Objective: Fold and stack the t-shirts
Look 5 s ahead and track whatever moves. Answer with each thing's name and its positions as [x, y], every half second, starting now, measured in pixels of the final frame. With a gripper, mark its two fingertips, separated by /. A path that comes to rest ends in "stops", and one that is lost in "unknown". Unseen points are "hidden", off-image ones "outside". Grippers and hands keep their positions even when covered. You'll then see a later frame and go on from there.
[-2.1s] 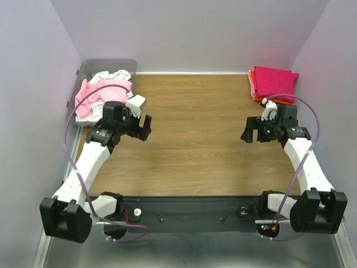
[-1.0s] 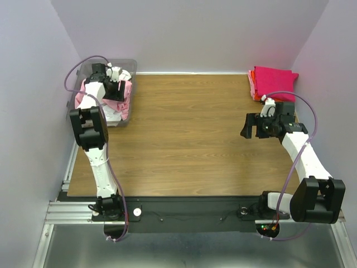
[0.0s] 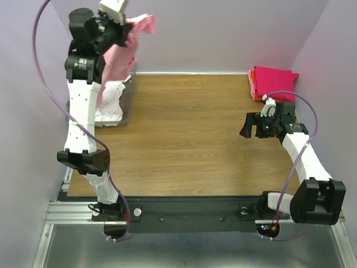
light pink t-shirt: [118, 56] [156, 91] [194, 126] [209, 140] [209, 140] [210, 139] [212, 138] [216, 127] [217, 103] [198, 86] [159, 82]
robot's left gripper: [131, 24]/[131, 24] [178, 36]/[178, 36] [134, 103]/[145, 105] [182, 139]/[186, 151] [188, 156]/[191, 168] [198, 155]/[200, 168] [198, 161]/[198, 161] [175, 97]/[175, 97] [154, 74]/[154, 74] [132, 46]/[132, 46] [63, 11]/[63, 11]
robot's right gripper: [240, 132]/[256, 132] [242, 132]/[259, 131] [243, 132]/[259, 130] [246, 144]/[261, 140] [250, 157]/[260, 153] [255, 154]/[255, 154] [257, 143]/[257, 143] [270, 103]/[270, 103] [286, 73]/[286, 73] [273, 67]/[273, 67] [264, 91]/[264, 91]

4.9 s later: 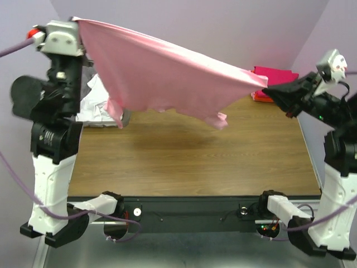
light pink t-shirt: [159, 76] [161, 102] [182, 83] [192, 59] [199, 108] [211, 133] [212, 133] [211, 129] [204, 127] [198, 126] [198, 126]
robot's left gripper: [73, 16]/[73, 16] [82, 0]/[82, 0] [112, 2]/[112, 2] [122, 46]/[122, 46] [170, 146]/[170, 146] [196, 131]/[197, 148] [163, 119]/[166, 122] [155, 128]/[155, 128] [170, 163]/[170, 163] [167, 129]/[167, 130] [161, 132]/[161, 132]
robot's right gripper: [265, 83]/[265, 83] [258, 89]/[258, 89] [261, 39]/[261, 39] [263, 40]/[263, 40] [256, 120]/[256, 120] [280, 128]/[296, 119] [264, 137]/[271, 133] [262, 140]/[267, 138] [244, 111]/[249, 107] [240, 108]/[248, 103] [234, 114]/[243, 111]

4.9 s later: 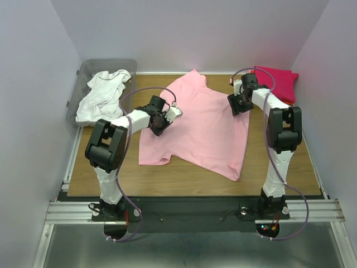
light pink t-shirt: [198, 126] [197, 127] [197, 130] [197, 134] [197, 134] [197, 135] [195, 136] [193, 134] [188, 134] [182, 139] [181, 139]
robot's left gripper: [161, 132]/[161, 133] [158, 134]/[158, 134] [156, 145]/[156, 145] [160, 149]/[160, 149] [159, 150]/[159, 150] [158, 150]/[158, 150] [156, 152]/[156, 152] [155, 153]/[155, 153] [151, 153]/[151, 153] [149, 154]/[150, 155] [151, 151]/[152, 152]
robot's right gripper: [233, 115]/[242, 111] [242, 116]/[249, 113] [264, 117]/[273, 113] [243, 111]/[247, 110] [244, 114]/[247, 113] [252, 106]/[256, 104] [243, 116]/[245, 115] [244, 115]/[245, 115] [247, 110]/[251, 108] [238, 115]/[242, 113] [218, 164]/[220, 160]

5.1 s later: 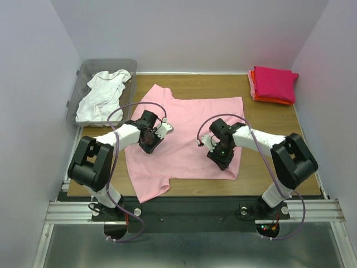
light pink t-shirt: [181, 140] [182, 140] [184, 140] [187, 141] [190, 147] [191, 149] [191, 149] [191, 149] [192, 147] stops
robot's left gripper: [151, 151]/[152, 152] [150, 148]/[150, 148] [149, 146]/[151, 149] [146, 156]/[148, 158] [154, 156]/[155, 160] [148, 99]/[154, 104] [145, 95]/[151, 98] [148, 93]/[153, 96] [150, 92]/[156, 95] [155, 89]/[161, 93] [159, 91]/[159, 91]
robot's right gripper: [222, 169]/[224, 165] [244, 177]/[246, 171] [245, 157]/[248, 152] [242, 166]/[244, 162] [241, 158]/[248, 147] [243, 109]/[250, 106] [240, 102]/[247, 99] [239, 103]/[246, 101] [241, 102]/[245, 101] stops

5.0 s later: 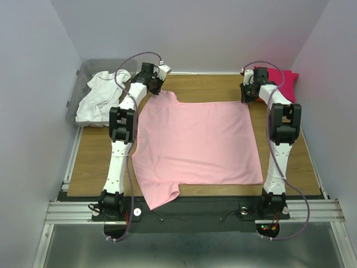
light pink t-shirt: [193, 146] [193, 146] [193, 144] [193, 145] [193, 148] [193, 154] stops
robot's left gripper: [159, 91]/[159, 91] [159, 91]/[159, 91] [156, 82]/[156, 82] [153, 90]/[153, 90] [150, 104]/[150, 104] [156, 139]/[157, 139] [156, 129]/[159, 134] [166, 131]/[170, 136] [181, 143]/[183, 145] [159, 137]/[163, 144] [153, 143]/[158, 150]
robot's right gripper: [242, 102]/[243, 101] [243, 101]/[243, 101] [245, 98]/[245, 98] [247, 101]/[247, 101] [248, 108]/[248, 108] [244, 130]/[250, 125] [250, 122]/[255, 117] [246, 130]/[252, 125] [248, 130]/[253, 126] [250, 132]/[255, 126] [249, 136]/[254, 128]

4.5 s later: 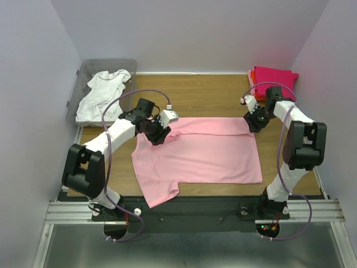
light pink t-shirt: [193, 155] [193, 155] [193, 155] [193, 155] [193, 155] [194, 157] [194, 157] [194, 157] [195, 156] [195, 144] [194, 132]
robot's left gripper: [159, 136]/[164, 143] [154, 142]/[158, 150] [155, 148]/[156, 149] [155, 150]/[155, 150] [154, 150]/[154, 150] [152, 152]/[154, 155] [167, 130]/[168, 133] [181, 142]/[182, 144] [157, 125]/[160, 128] [155, 120]/[158, 122] [155, 103]/[160, 106]
robot's right gripper: [250, 131]/[255, 125] [249, 136]/[254, 128] [249, 139]/[253, 130] [249, 136]/[250, 133] [251, 133]/[251, 133] [251, 139]/[253, 135] [244, 120]/[246, 117] [240, 126]/[242, 125] [245, 123]/[248, 122] [245, 114]/[248, 112] [241, 108]/[250, 103]

